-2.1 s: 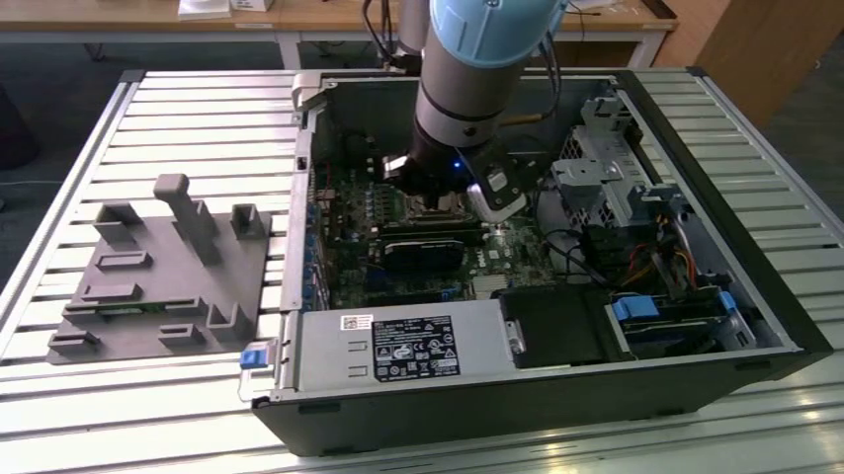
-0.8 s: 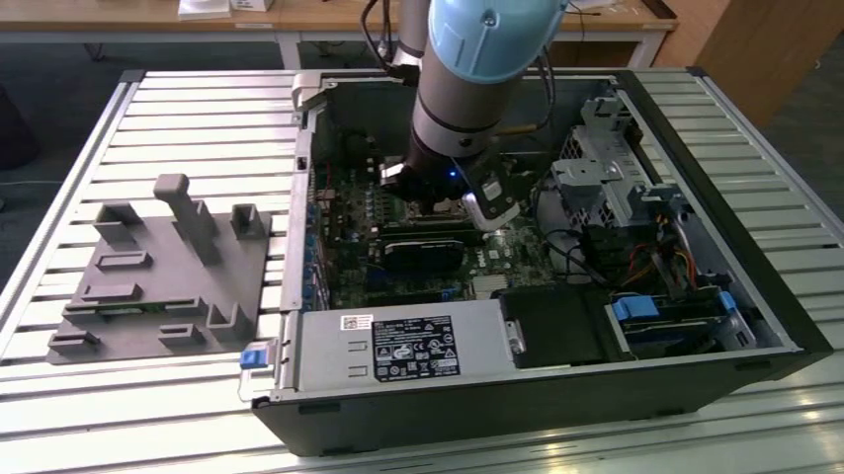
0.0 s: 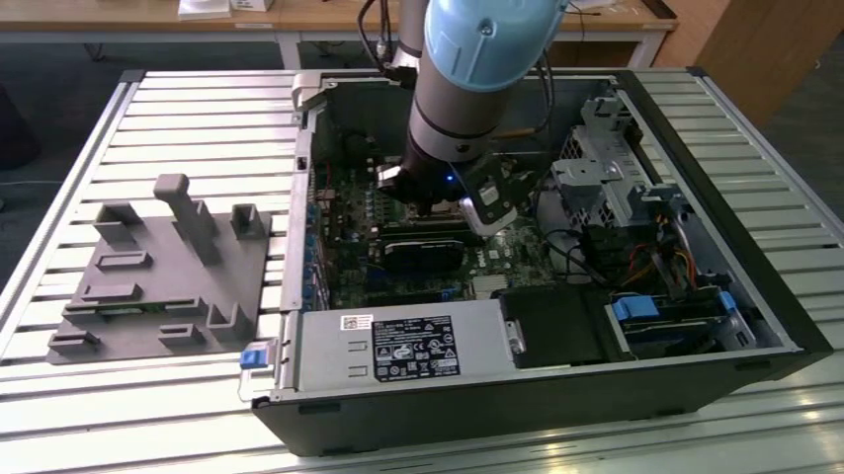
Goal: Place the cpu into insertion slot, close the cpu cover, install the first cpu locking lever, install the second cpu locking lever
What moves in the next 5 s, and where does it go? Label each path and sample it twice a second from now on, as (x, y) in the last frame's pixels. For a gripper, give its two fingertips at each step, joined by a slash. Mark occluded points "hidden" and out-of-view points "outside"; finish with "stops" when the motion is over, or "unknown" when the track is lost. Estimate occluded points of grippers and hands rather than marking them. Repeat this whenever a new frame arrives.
gripper: (423, 216)/(423, 216) (421, 217)/(421, 217) (421, 219)/(420, 219) (420, 220)/(420, 220) (419, 221)/(418, 221) (418, 222)/(418, 222) (417, 224)/(417, 224) (417, 226)/(417, 226) stops

